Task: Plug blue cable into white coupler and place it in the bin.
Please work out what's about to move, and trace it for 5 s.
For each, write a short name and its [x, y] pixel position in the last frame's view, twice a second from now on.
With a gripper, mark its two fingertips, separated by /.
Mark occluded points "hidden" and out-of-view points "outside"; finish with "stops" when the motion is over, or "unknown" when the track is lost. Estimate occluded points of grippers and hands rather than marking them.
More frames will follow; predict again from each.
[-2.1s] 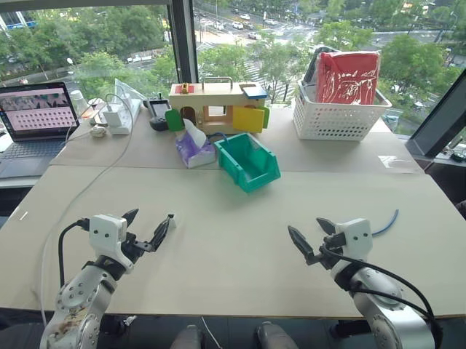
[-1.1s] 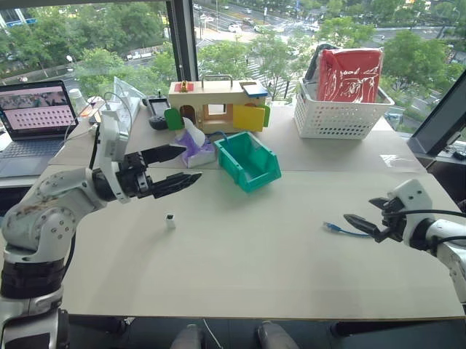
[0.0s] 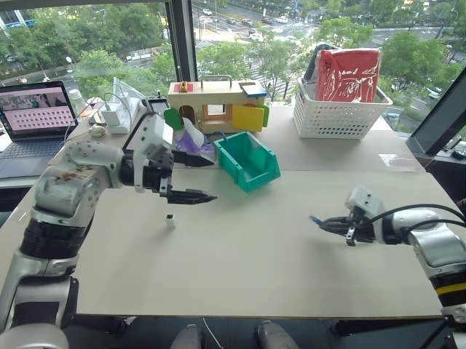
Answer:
blue cable: [352, 225] [292, 222] [283, 227] [283, 227] [283, 227] [286, 225] [295, 221] [300, 218] stops
left gripper: [215, 163]/[218, 197] [240, 198]/[235, 233] [246, 223]/[244, 256] [248, 232]/[254, 262] [252, 230]/[259, 257] [253, 234]/[256, 245] [265, 233]/[267, 238] [274, 231]/[277, 236] stops
right gripper: [319, 227]/[322, 222] [265, 234]/[266, 226] [263, 243]/[263, 220] [274, 239]/[282, 209] [284, 241]/[296, 212] [279, 237]/[295, 216] [278, 227]/[290, 221] [287, 219]/[287, 214] [277, 234]/[270, 220] [276, 241]/[266, 220] [278, 231]/[273, 216]

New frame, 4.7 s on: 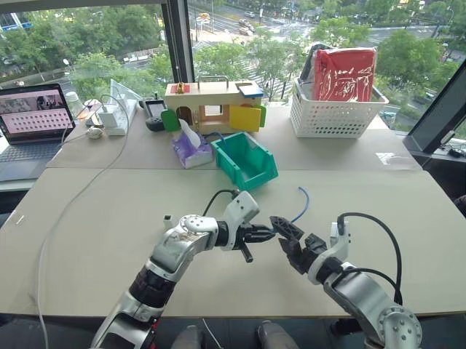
blue cable: [297, 217] [298, 217] [297, 217] [298, 210] [294, 203] [292, 202] [291, 200] [295, 199] [300, 195] [286, 197] [273, 200]
white coupler: [171, 221] [171, 221] [171, 221] [171, 221] [171, 221] [171, 221] [171, 221] [186, 223] [224, 228] [243, 231] [246, 232]
left gripper: [274, 230]/[276, 235] [274, 230]/[276, 235] [275, 230]/[277, 234] [208, 170]/[228, 177] [159, 147]/[190, 154] [162, 175]/[191, 181] [165, 204]/[192, 208] [185, 219]/[202, 222] [227, 226]/[234, 232] [247, 229]/[251, 236] [249, 230]/[254, 236]
right gripper: [279, 238]/[270, 217] [277, 225]/[275, 215] [281, 228]/[280, 222] [283, 219]/[283, 213] [279, 211]/[278, 205] [278, 211]/[277, 205] [276, 210]/[275, 204] [278, 210]/[276, 204] [280, 209]/[279, 202] [269, 214]/[268, 208] [257, 219]/[255, 212]

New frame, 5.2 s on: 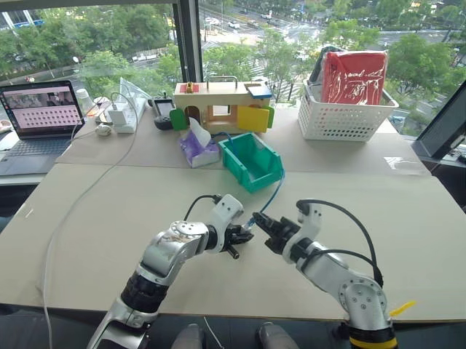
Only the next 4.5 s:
blue cable: [272, 201] [271, 200] [269, 198] [264, 193] [259, 191] [258, 195] [257, 198] [255, 178] [246, 155] [234, 135]
white coupler: [246, 232] [245, 232] [246, 232] [247, 232] [248, 232] [248, 233] [248, 234] [252, 214] [255, 189] [253, 168]
left gripper: [250, 230]/[254, 236] [250, 230]/[254, 236] [250, 230]/[255, 236] [251, 230]/[256, 236] [252, 231]/[256, 236] [250, 231]/[258, 238] [247, 230]/[263, 242] [229, 218]/[249, 234] [204, 201]/[226, 217] [179, 190]/[202, 203]
right gripper: [255, 220]/[253, 213] [255, 218]/[253, 212] [256, 219]/[254, 212] [253, 219]/[251, 212] [251, 220]/[249, 213] [251, 221]/[248, 215] [249, 222]/[247, 216] [260, 204]/[263, 194] [271, 185]/[283, 168] [285, 205]/[303, 187]

